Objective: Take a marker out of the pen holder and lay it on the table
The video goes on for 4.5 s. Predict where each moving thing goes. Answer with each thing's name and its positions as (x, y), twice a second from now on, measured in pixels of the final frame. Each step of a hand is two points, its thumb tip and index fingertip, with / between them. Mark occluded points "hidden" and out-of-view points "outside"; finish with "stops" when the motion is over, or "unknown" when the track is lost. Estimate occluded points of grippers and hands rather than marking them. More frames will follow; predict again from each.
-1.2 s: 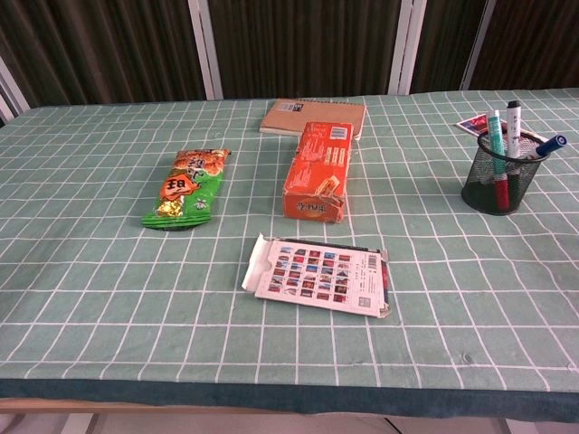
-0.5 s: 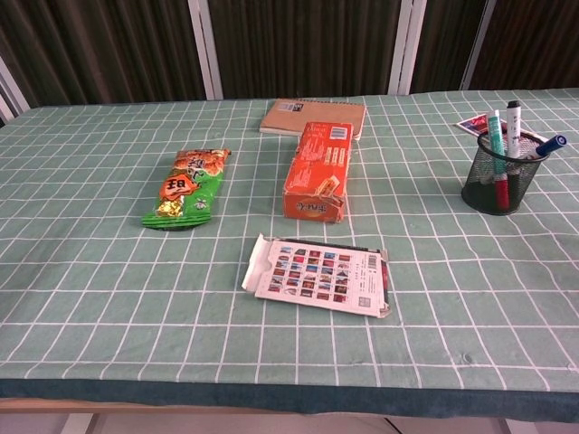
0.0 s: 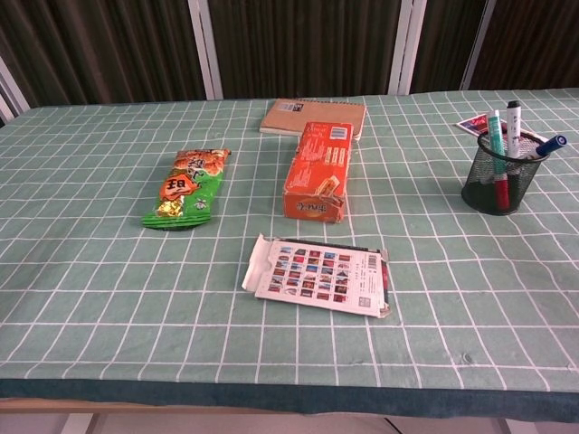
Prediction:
blue-capped whiteboard marker: (519, 165) (519, 165) (519, 165) (519, 165) (521, 160) (525, 146) (512, 112) (475, 143) (470, 220) (489, 269)
white marker with black cap: (513, 153) (513, 153) (513, 153) (513, 153) (511, 153) (507, 155) (504, 158) stops
black robot hand: outside outside (574, 153)/(570, 123) (557, 156)/(554, 129) (553, 147)/(549, 130) (556, 129)/(551, 116) (547, 92)/(541, 76) (515, 121)/(507, 107) (516, 177)/(498, 158) outside

